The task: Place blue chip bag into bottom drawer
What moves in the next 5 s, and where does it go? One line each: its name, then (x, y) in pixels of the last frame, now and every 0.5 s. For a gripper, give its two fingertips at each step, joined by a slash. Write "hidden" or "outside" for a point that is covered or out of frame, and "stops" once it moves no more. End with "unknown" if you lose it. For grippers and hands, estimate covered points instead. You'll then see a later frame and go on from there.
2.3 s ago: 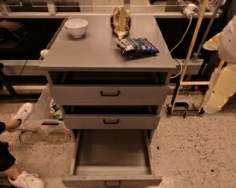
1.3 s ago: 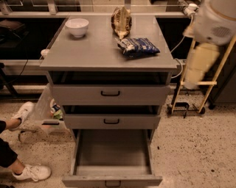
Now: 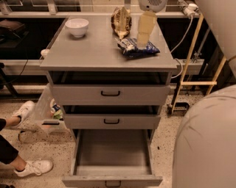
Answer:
blue chip bag: (138, 47) (138, 47) (138, 47) (138, 47) (138, 47) (138, 47) (137, 47) (136, 46) (136, 46) (141, 49) (157, 48)
robot gripper: (142, 47)/(143, 19) (135, 50)/(135, 24) (128, 56)/(125, 30) (124, 55)/(121, 31) (121, 56)/(118, 33) (119, 58)/(117, 36) (119, 57)/(118, 38) (120, 51)/(119, 42) (120, 48)/(120, 44) (128, 50)/(128, 45) (144, 46)/(143, 40)

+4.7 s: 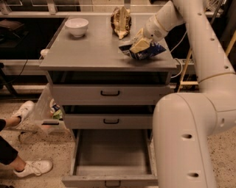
blue chip bag: (142, 50) (157, 48) (158, 46) (161, 44) (163, 49) (164, 58) (165, 66) (171, 79) (176, 91) (172, 98) (165, 115)
robot gripper: (131, 50)/(130, 45) (144, 45)/(143, 40) (145, 43)/(144, 37) (147, 40)/(147, 34) (148, 46)/(148, 39) (148, 55)/(148, 48) (148, 64)/(148, 57) (152, 77)/(151, 72) (155, 91)/(155, 86) (152, 98)/(152, 93) (148, 114)/(147, 109)

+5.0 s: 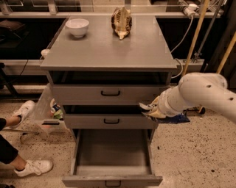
blue chip bag: (165, 115) (162, 124) (160, 130) (158, 133) (157, 136) (141, 152) (126, 160) (118, 161) stops
robot gripper: (148, 114)/(147, 109) (146, 123)/(146, 119) (145, 129)/(145, 124) (145, 132)/(144, 128) (144, 135)/(143, 131) (129, 152)/(129, 149) (115, 160)/(115, 157) (108, 161)/(108, 157) (107, 161)/(107, 158) (107, 163)/(108, 157) (107, 166)/(110, 154)

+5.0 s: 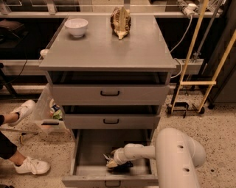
robot gripper: (107, 166)/(110, 154) (107, 171)/(114, 148) (107, 171)/(115, 145) (102, 159)/(116, 134) (99, 150)/(116, 127) (99, 150)/(116, 126) (105, 148)/(124, 124) (113, 140)/(131, 118) (119, 130)/(138, 110) (120, 128)/(139, 109) (119, 131)/(139, 110)

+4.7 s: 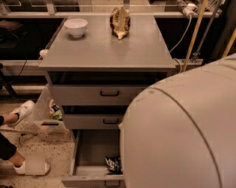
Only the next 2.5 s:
robot gripper: (120, 127)/(139, 108) (118, 132)/(138, 111) (117, 138)/(137, 115) (128, 121)/(151, 102) (139, 105)/(164, 89) (146, 94)/(173, 80)

